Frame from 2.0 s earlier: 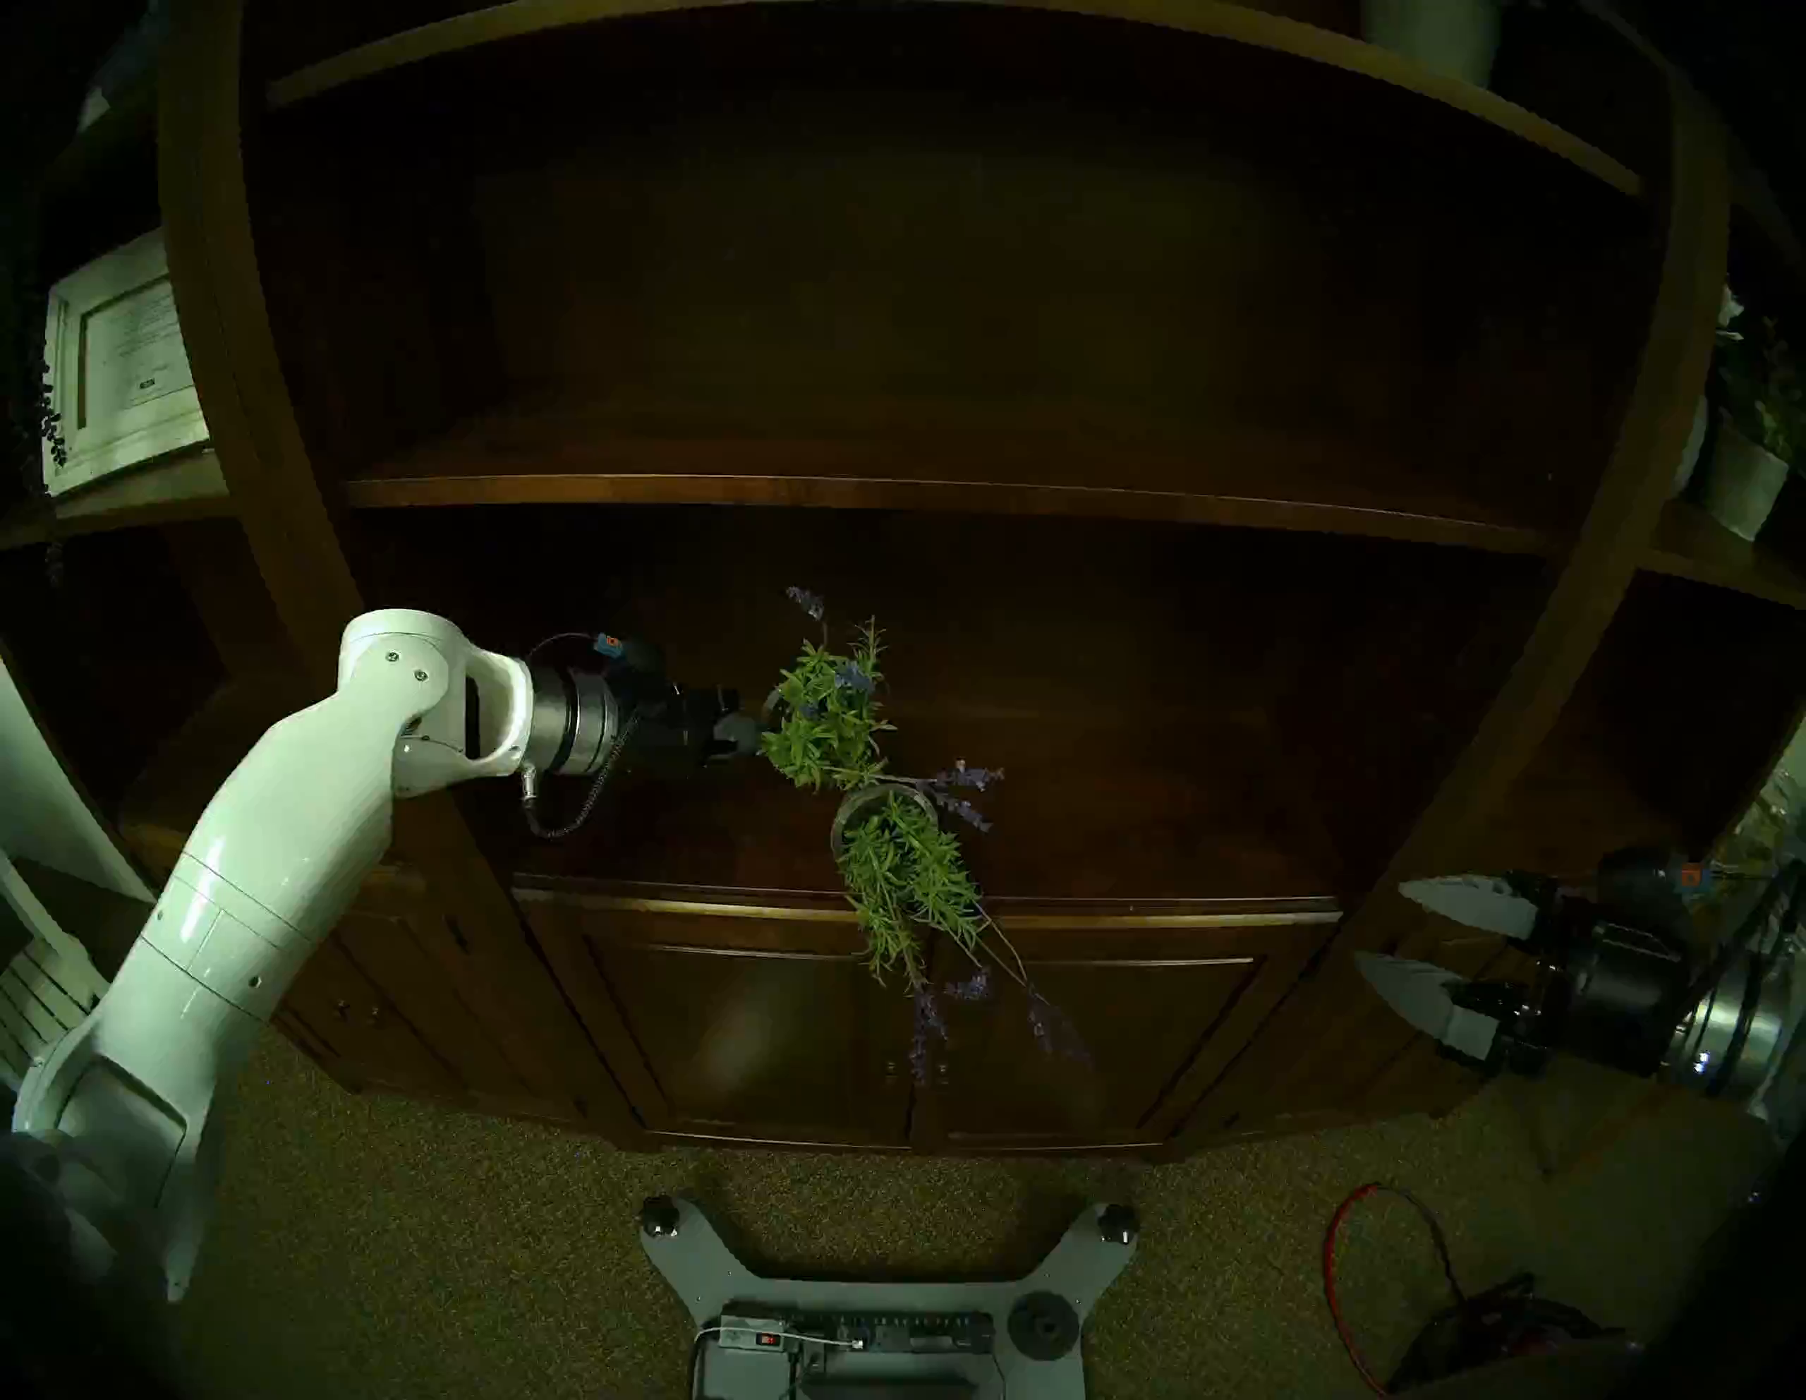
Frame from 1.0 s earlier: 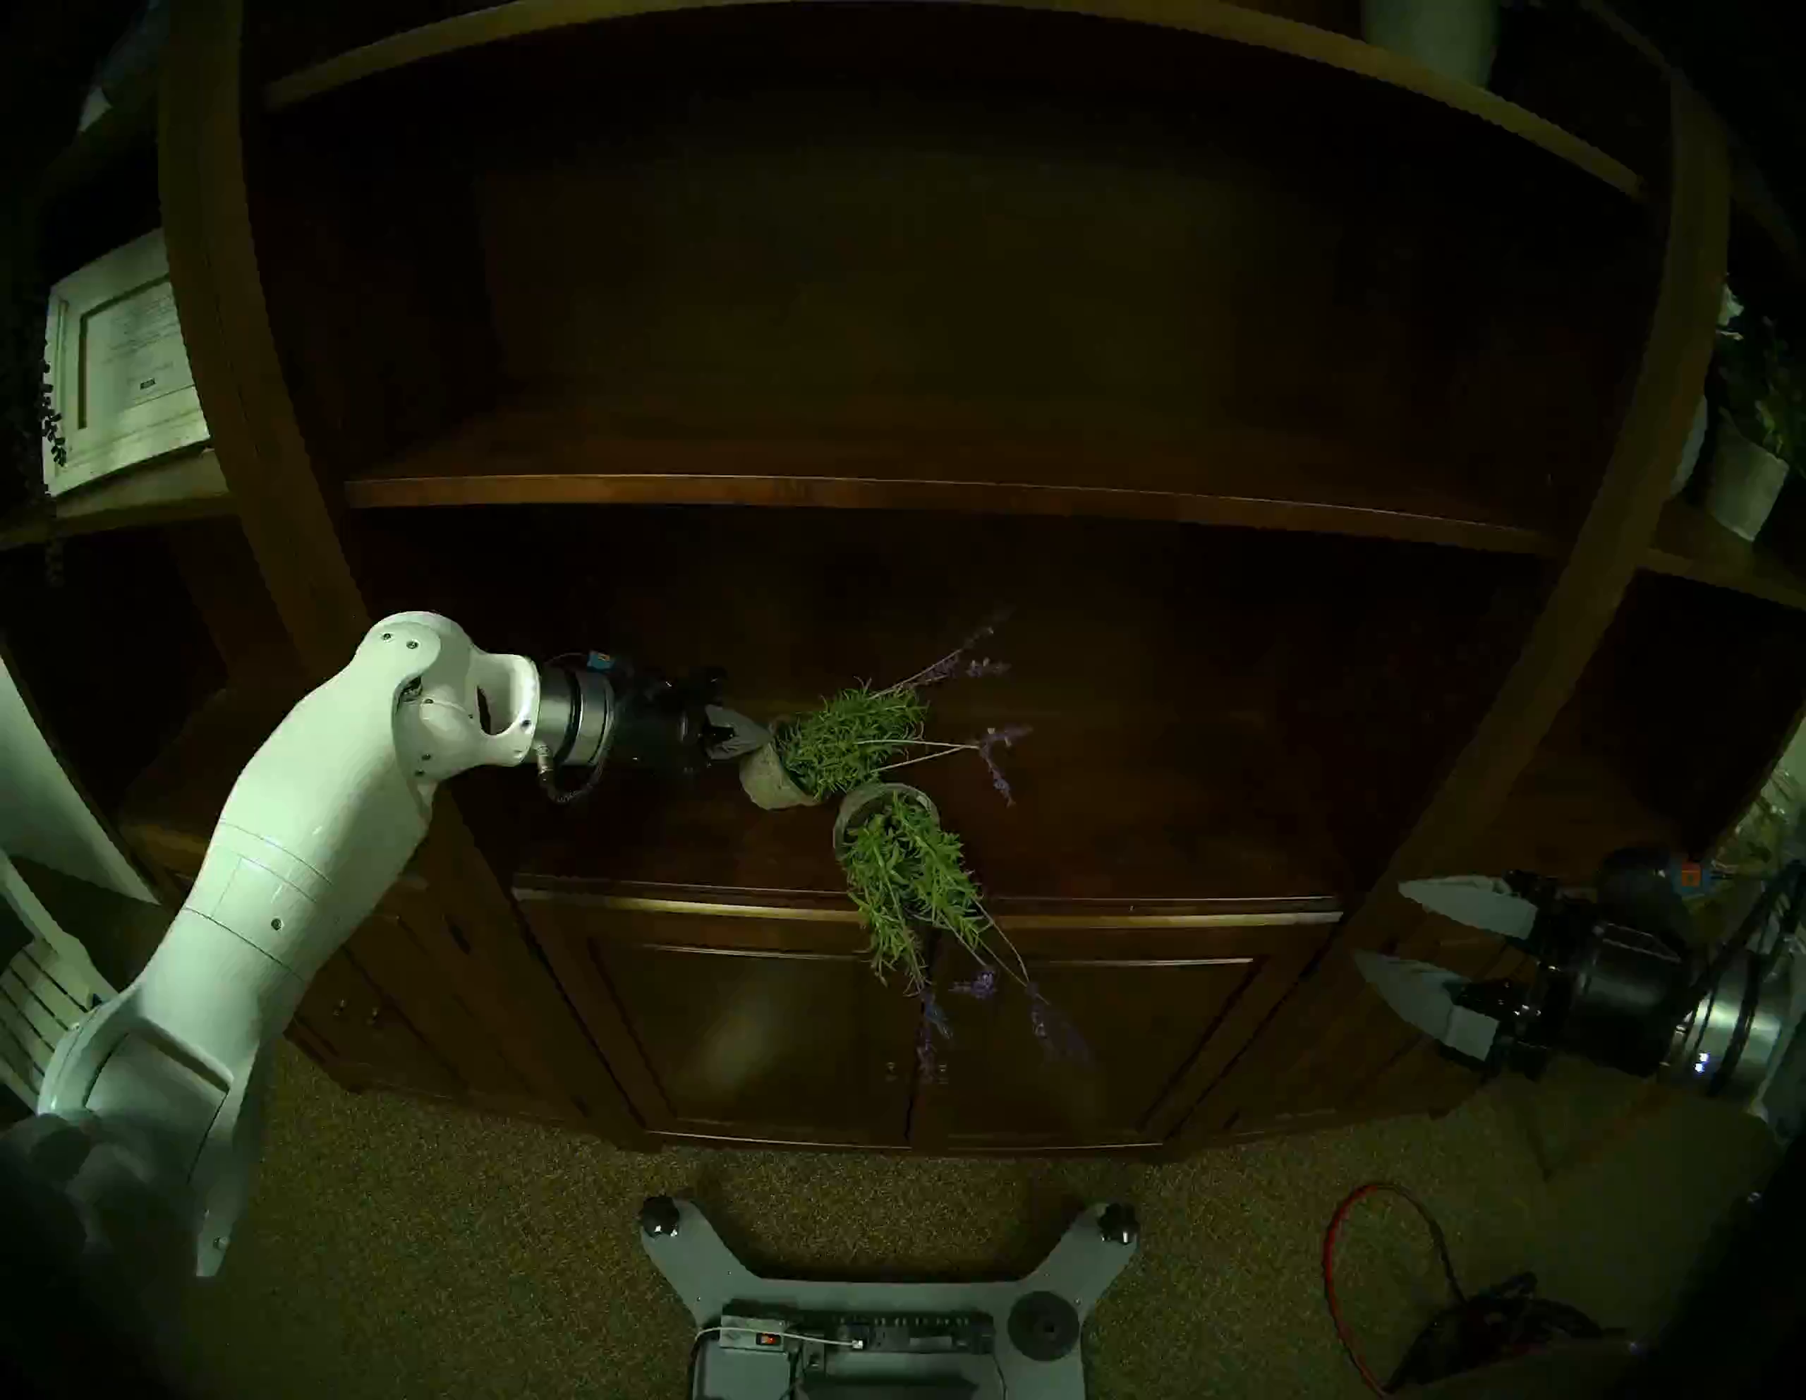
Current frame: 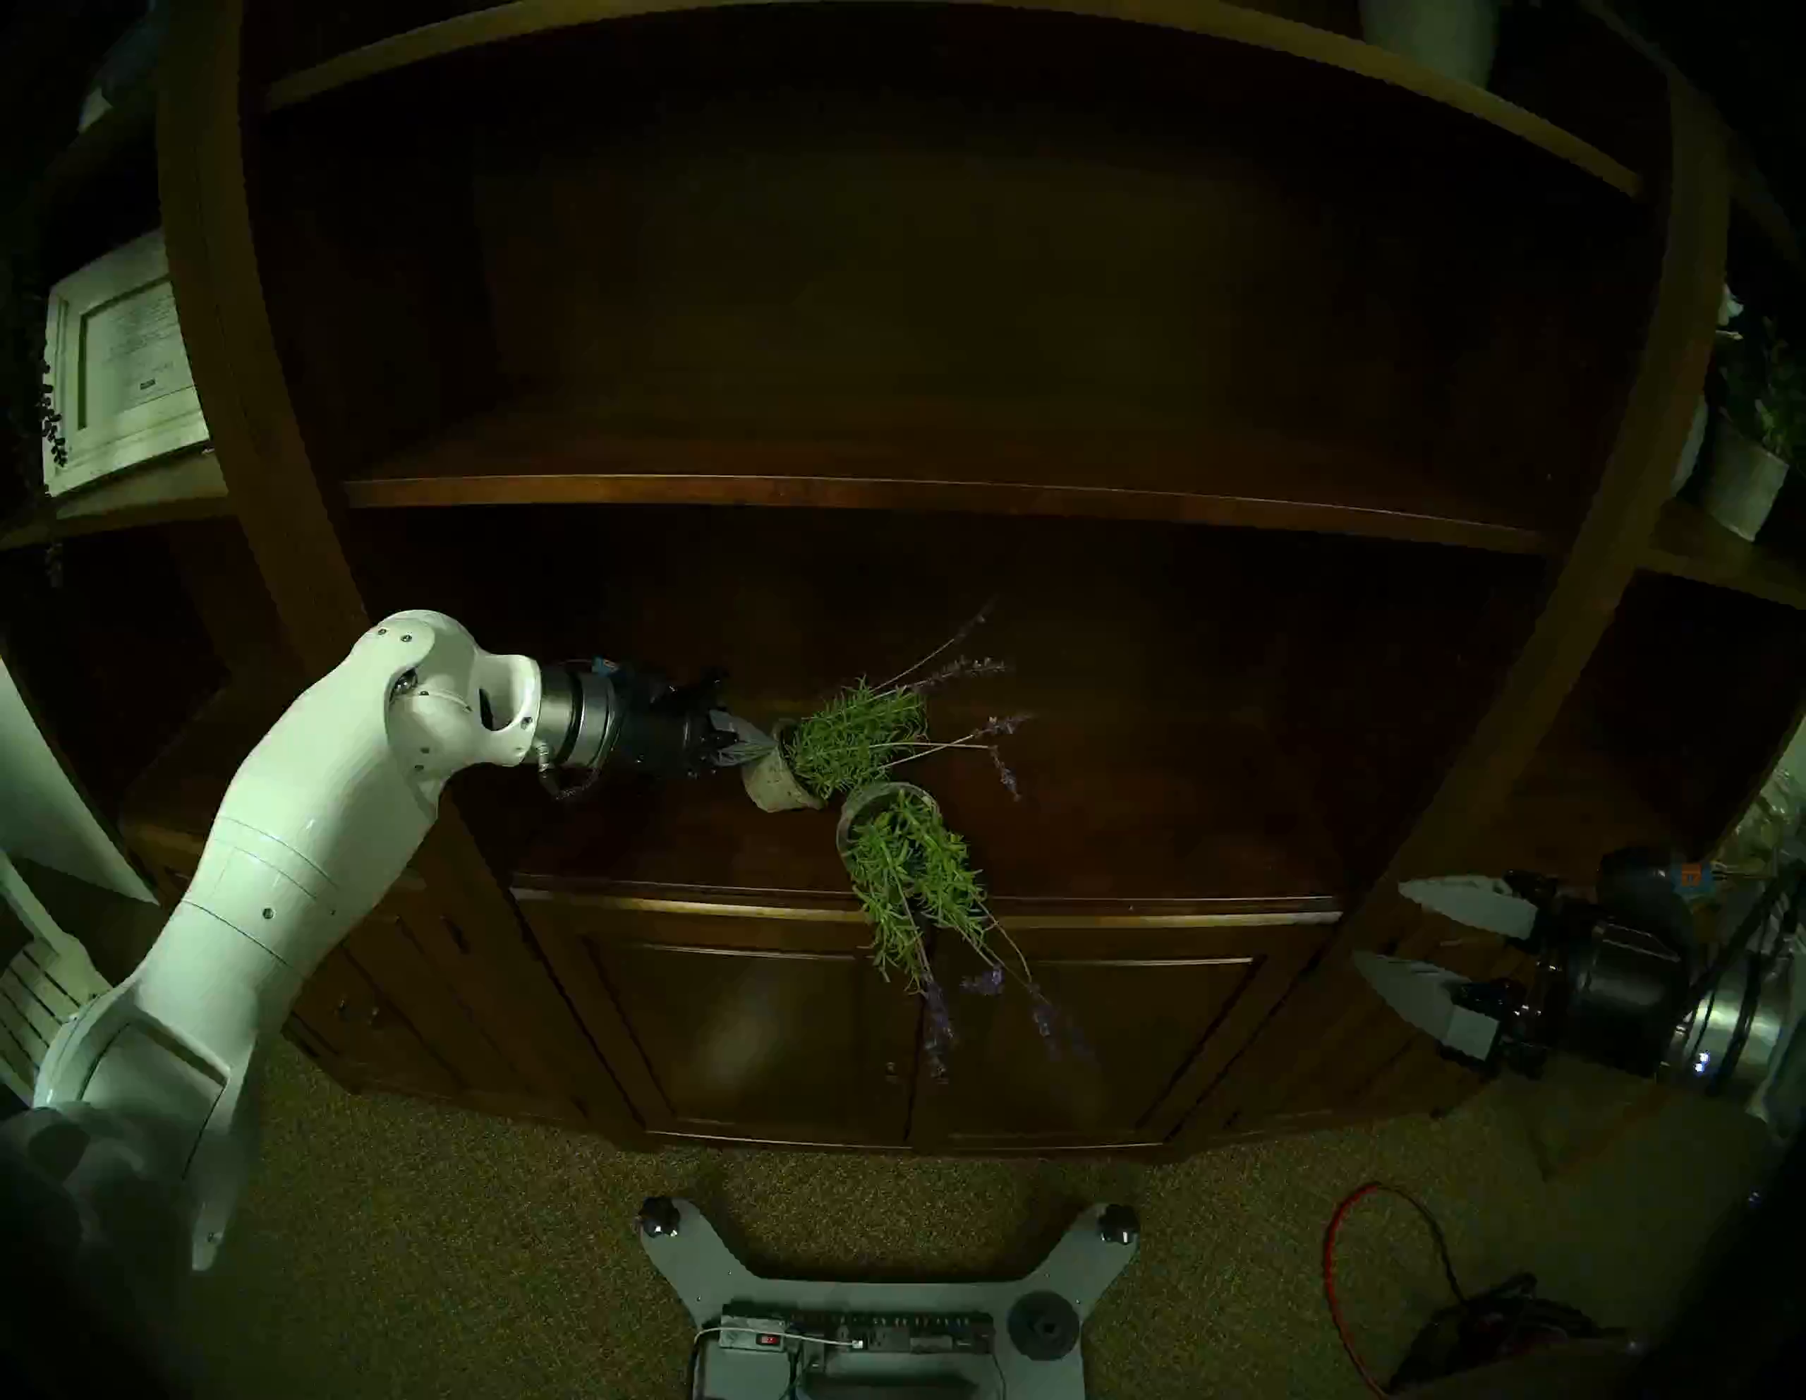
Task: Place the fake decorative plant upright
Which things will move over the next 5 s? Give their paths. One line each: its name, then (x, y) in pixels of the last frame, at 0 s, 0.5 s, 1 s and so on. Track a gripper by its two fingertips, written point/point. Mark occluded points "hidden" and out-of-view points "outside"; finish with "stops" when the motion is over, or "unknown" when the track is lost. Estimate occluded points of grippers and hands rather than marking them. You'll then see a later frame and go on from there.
potted fake lavender plant: (844, 739) (830, 737) (789, 735) (736, 726) stops
robot's left gripper: (733, 740)/(734, 738) (712, 749)/(714, 747) (699, 752)/(700, 750) (643, 768)/(645, 766) (639, 770)/(641, 768) (652, 789)/(654, 787) (651, 811)/(653, 810) (660, 871)/(662, 870) (636, 929)/(664, 931) (594, 915)/(684, 930) (579, 915)/(671, 928)

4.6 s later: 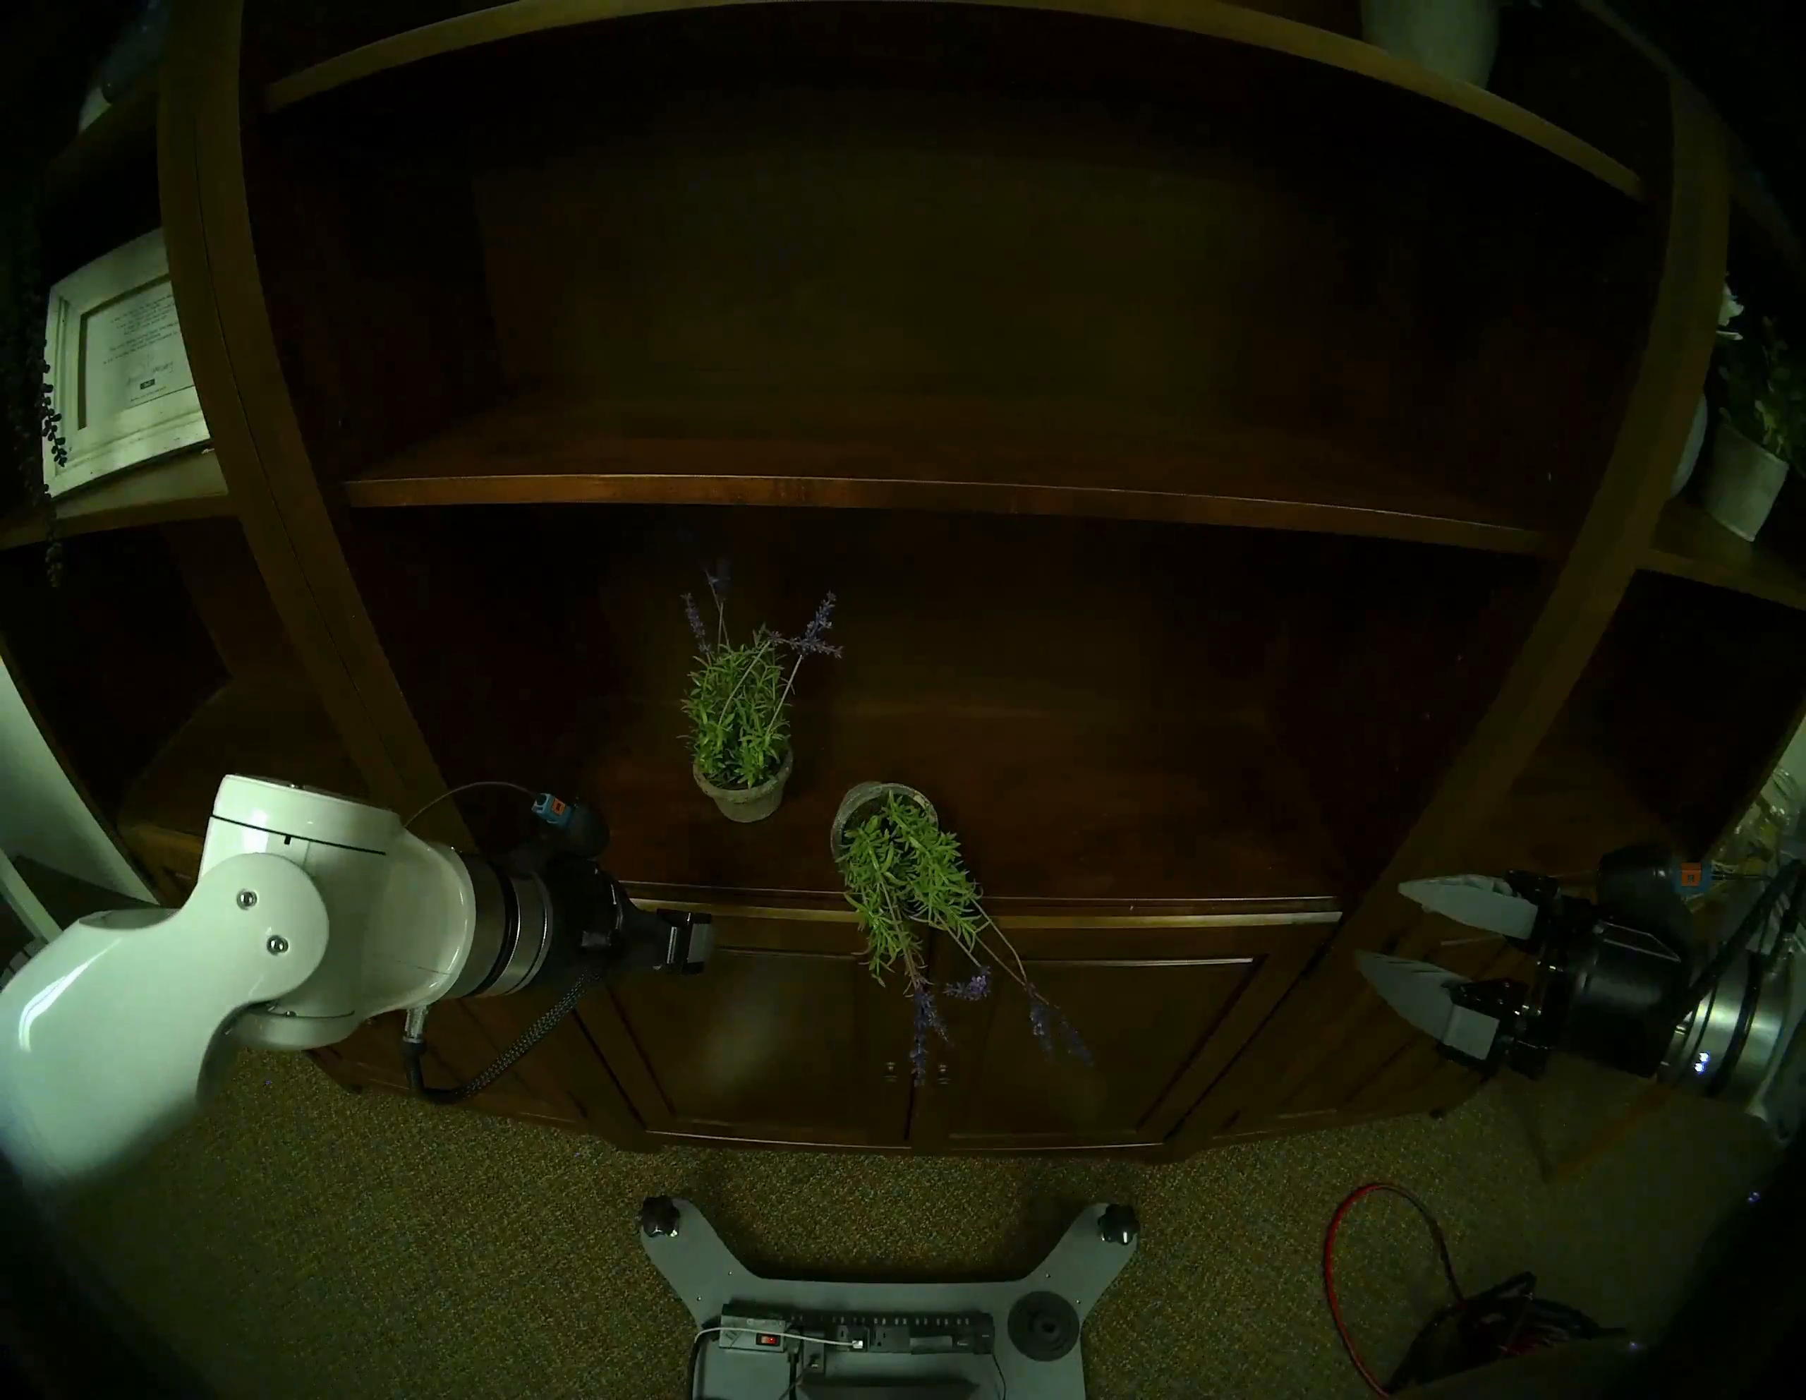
robot's left gripper: (591, 915)/(682, 929) (578, 917)/(670, 930) (567, 912)/(658, 927) (595, 882)/(681, 907) (653, 906)/(728, 947) (688, 891)/(758, 941) (704, 881)/(773, 931) (717, 877)/(786, 923) (740, 863)/(809, 902) (759, 848)/(828, 880) (790, 828)/(858, 856)

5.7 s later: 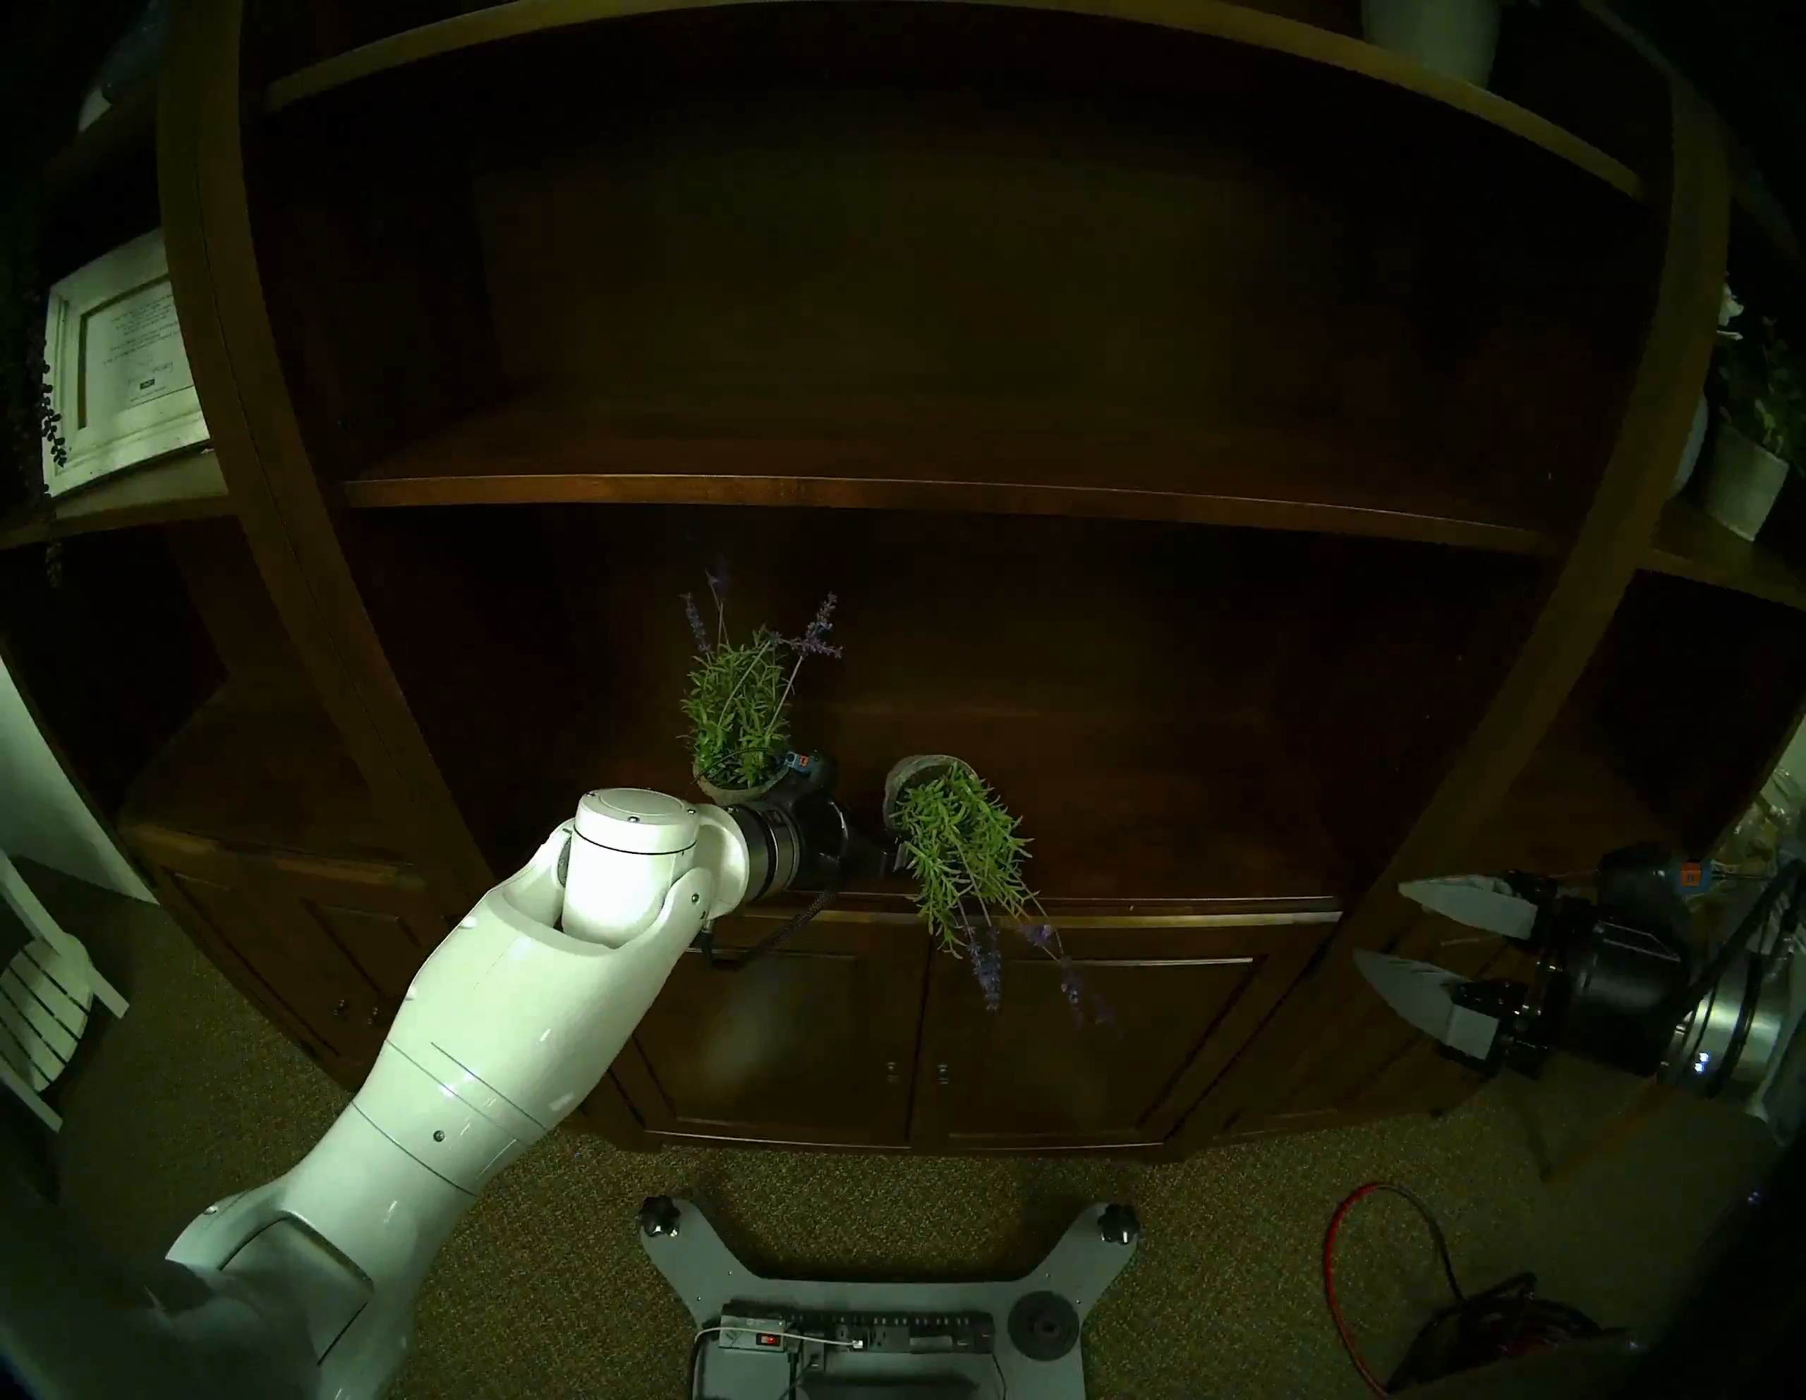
potted fake lavender plant: (957, 844) (1021, 804) (1034, 787) (1041, 775) (1040, 778) (1038, 786) (1036, 792) (1032, 804) (1027, 818) (1020, 830) (1012, 829)
robot's left gripper: (836, 807)/(901, 834) (895, 787)/(959, 819) (919, 777)/(983, 808) (909, 765)/(975, 792) (908, 755)/(976, 782) (906, 748)/(977, 777) (899, 750)/(971, 780) (874, 761)/(948, 792) (881, 762)/(956, 793) (881, 773)/(956, 804) (873, 781)/(946, 812)

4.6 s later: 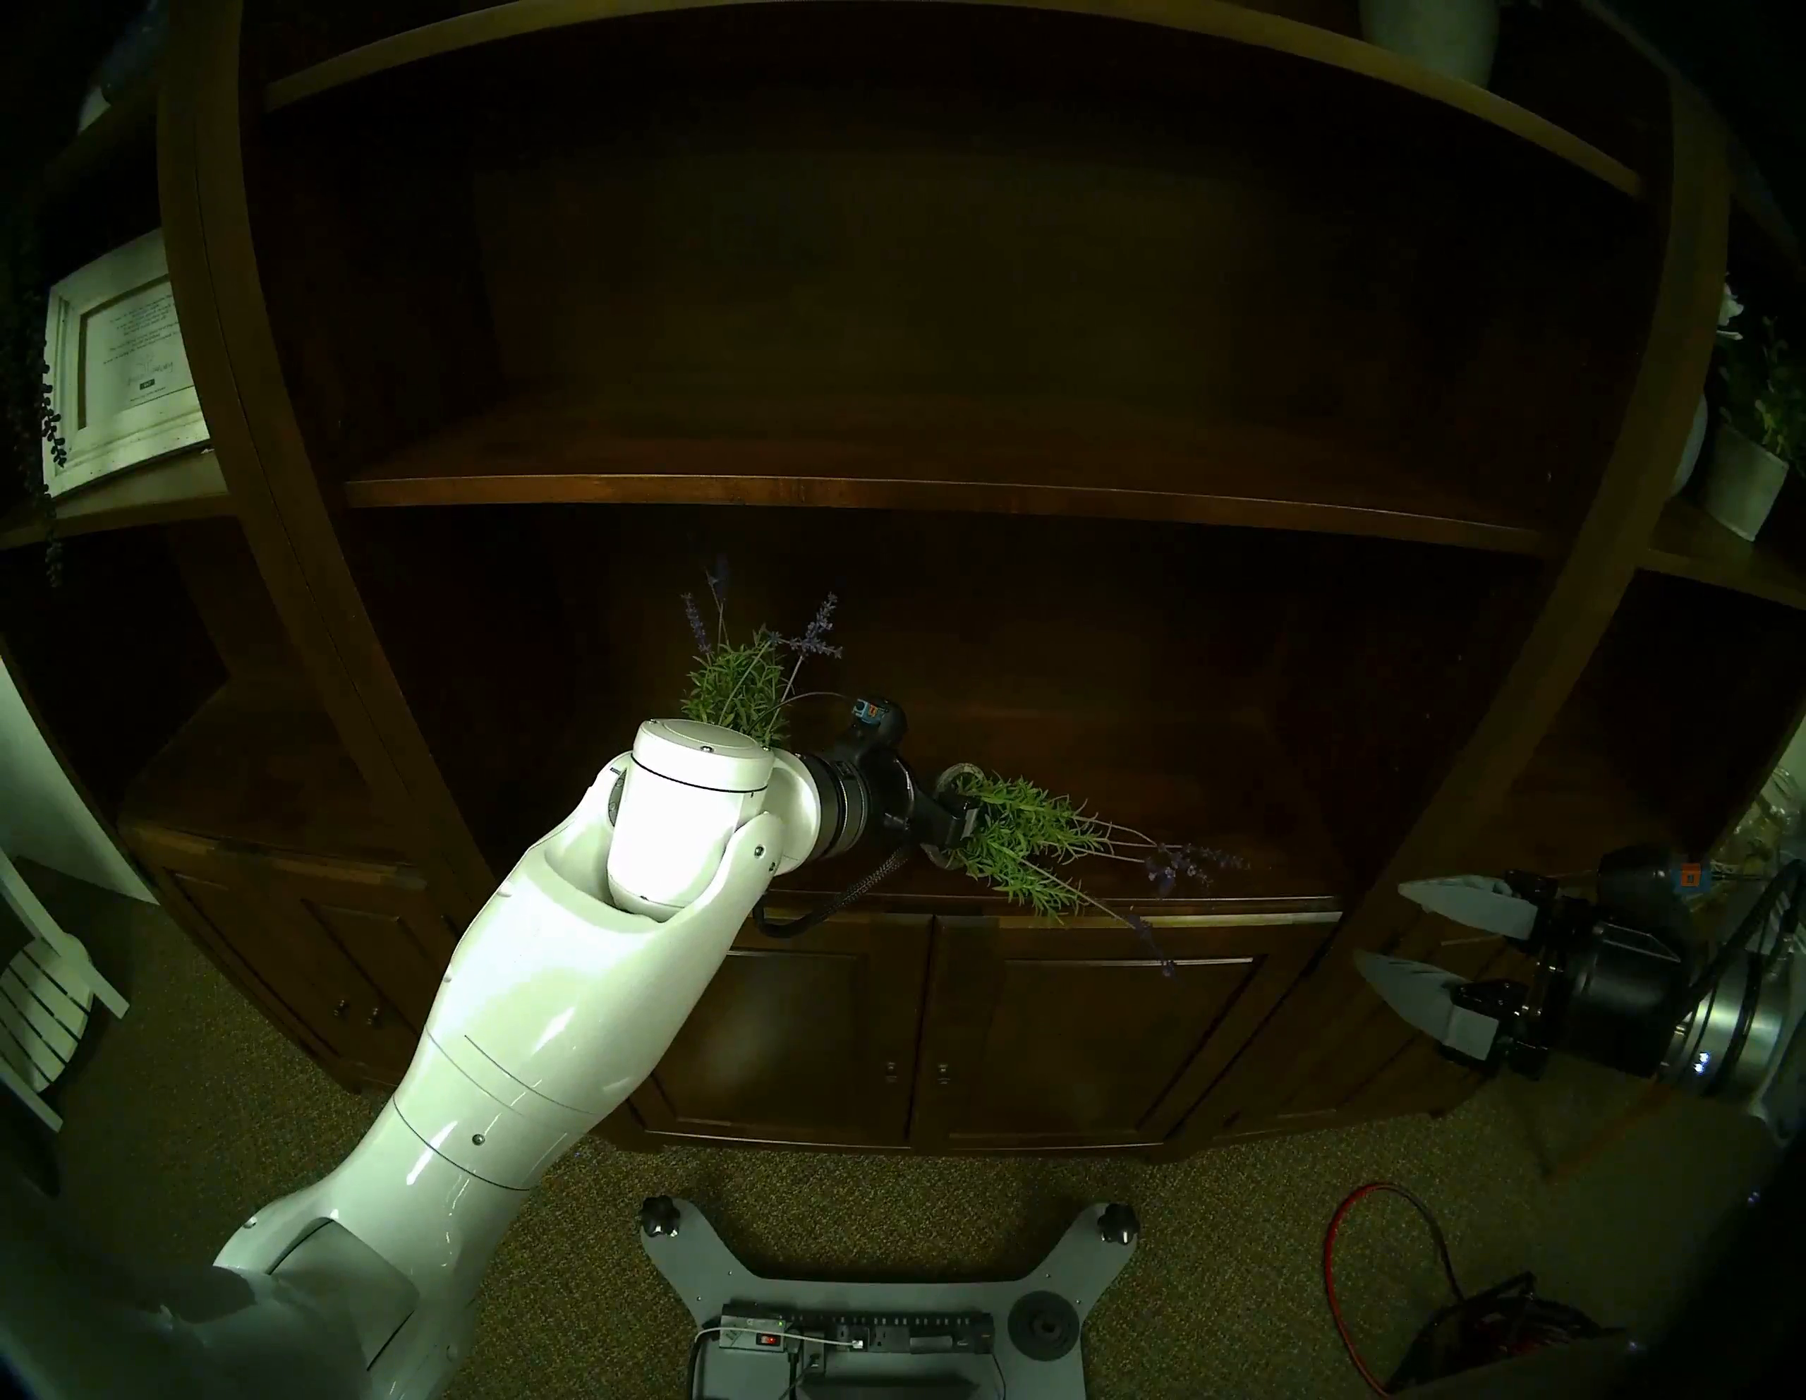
potted fake lavender plant: (1019, 833) (1010, 828) (1002, 824) (1007, 830) (1012, 830) (1031, 841) (1036, 837) (1024, 813) (1010, 791) (987, 774) (966, 768)
robot's left gripper: (881, 774)/(956, 805) (870, 786)/(944, 816) (883, 791)/(917, 806) (903, 793)/(929, 804) (921, 794)/(934, 800) (945, 808)/(953, 812) (944, 799)/(951, 801) (925, 783)/(932, 784) (908, 783)/(915, 784) (889, 799)/(894, 800) (876, 816)/(881, 816)

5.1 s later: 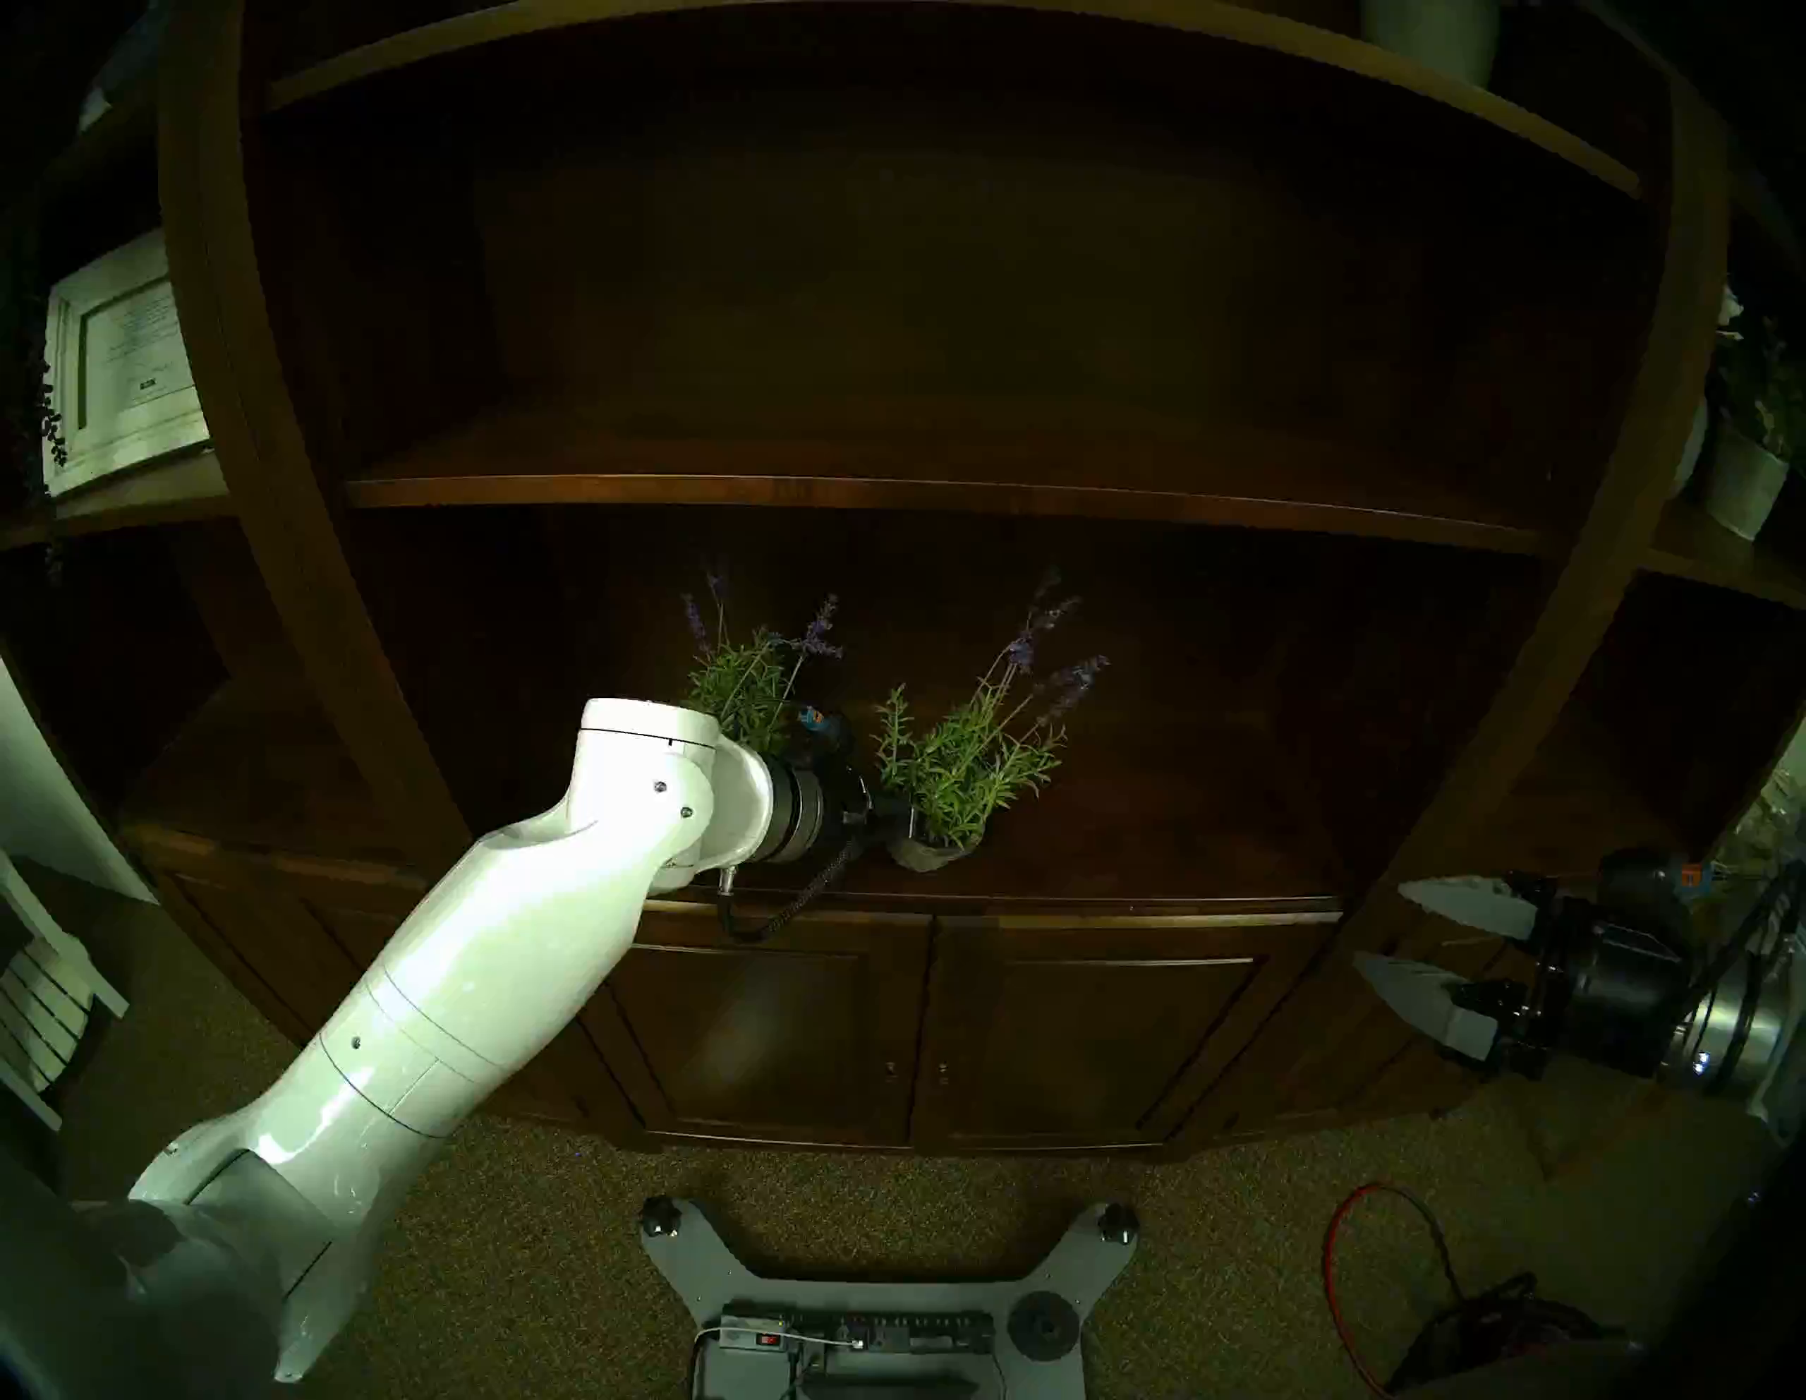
potted fake lavender plant: (962, 768) (958, 764) (975, 747) (1003, 727) (1012, 722) (1010, 728) stops
robot's left gripper: (875, 819)/(880, 820) (884, 832)/(889, 833) (915, 809)/(919, 809) (943, 787)/(948, 788) (954, 781)/(961, 782) (934, 782)/(962, 785) (914, 785)/(961, 790) (899, 787)/(962, 793) (903, 783)/(976, 789) (888, 797)/(967, 809) (828, 869)/(909, 897)

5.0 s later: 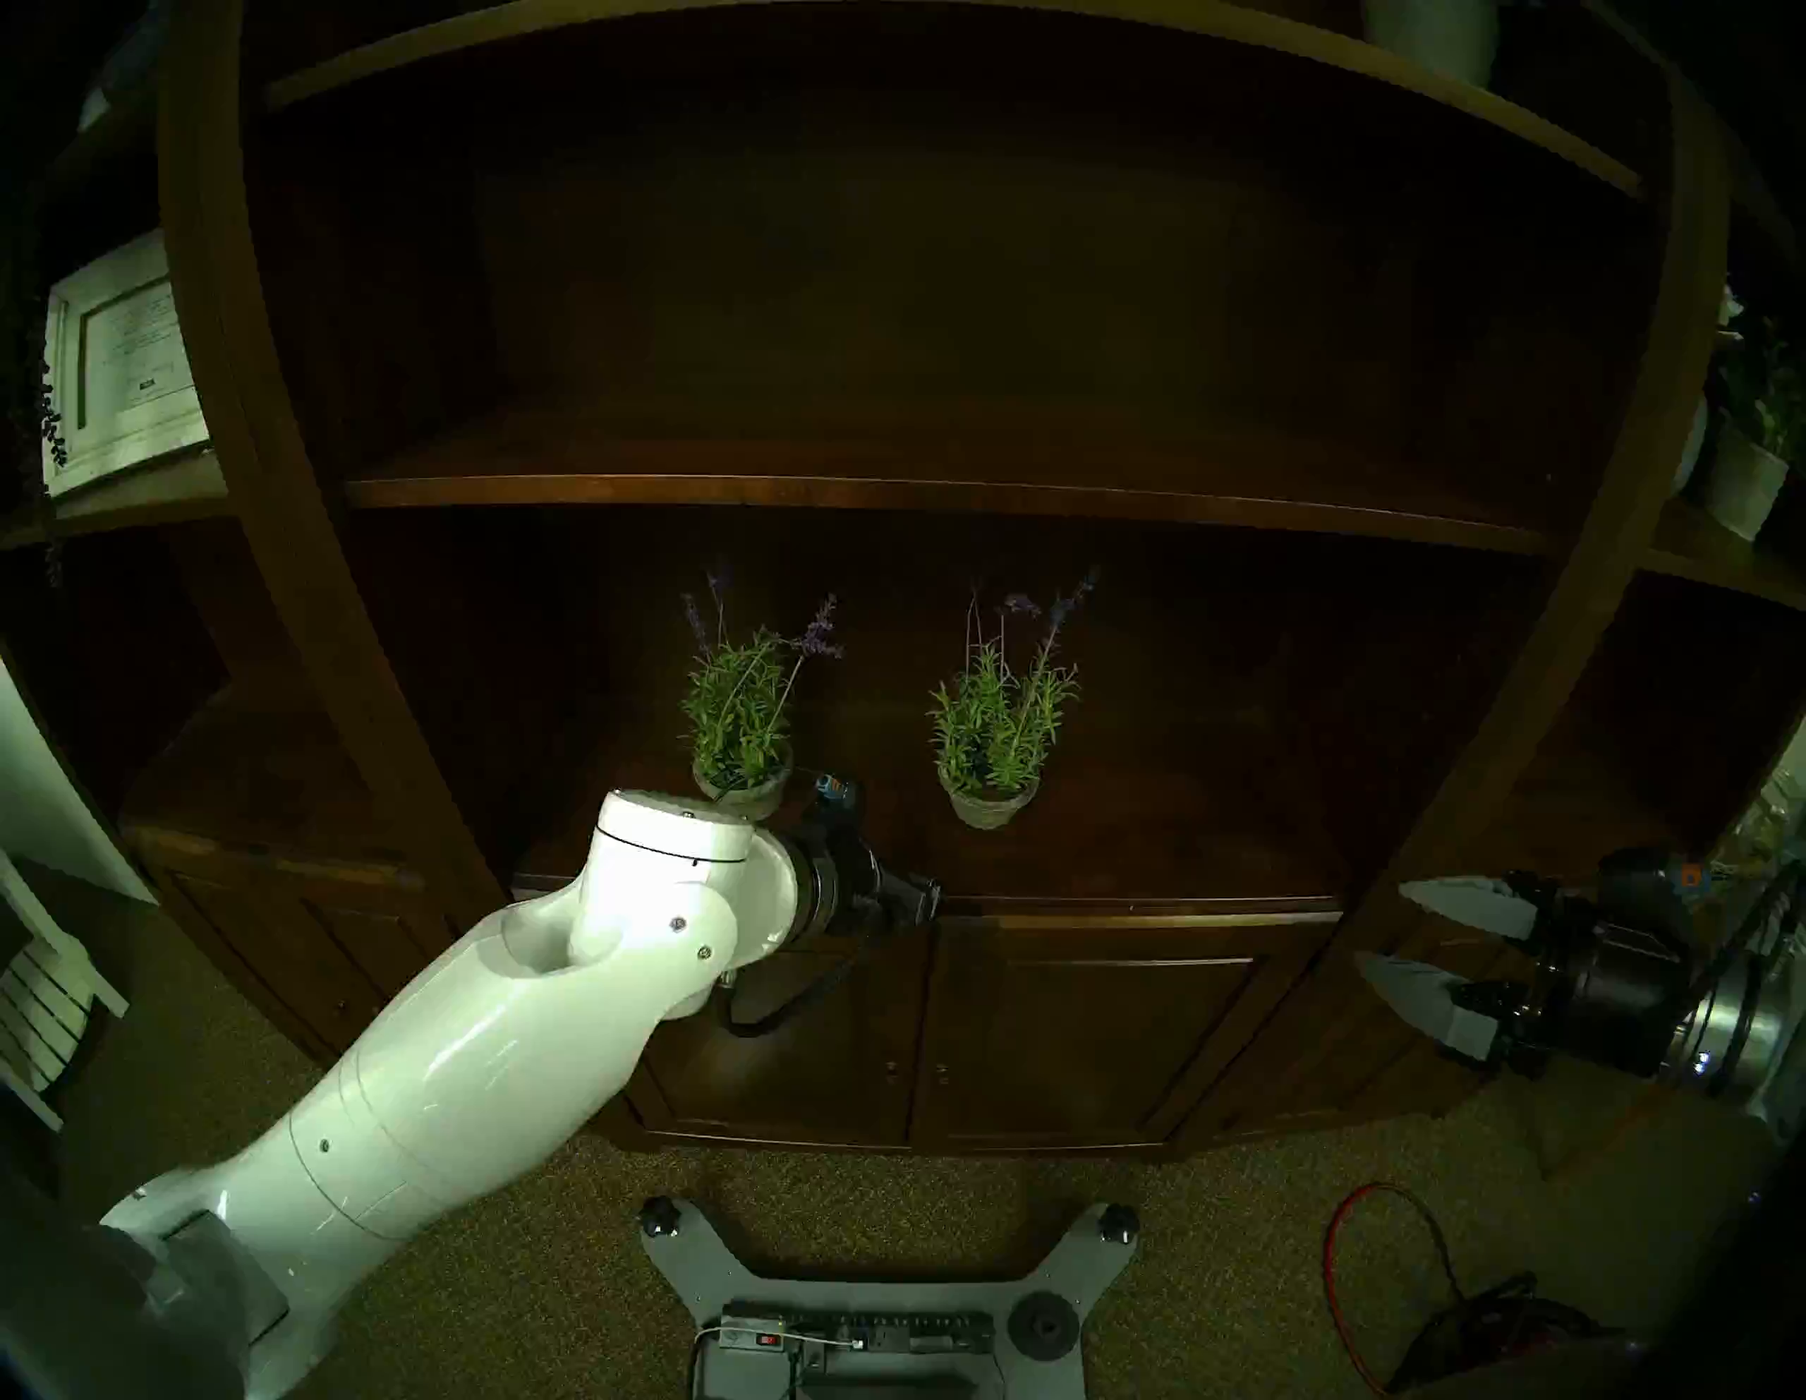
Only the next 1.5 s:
robot's left gripper: (828, 869)/(909, 897) (803, 917)/(887, 956) (765, 943)/(853, 990) (699, 933)/(790, 970)

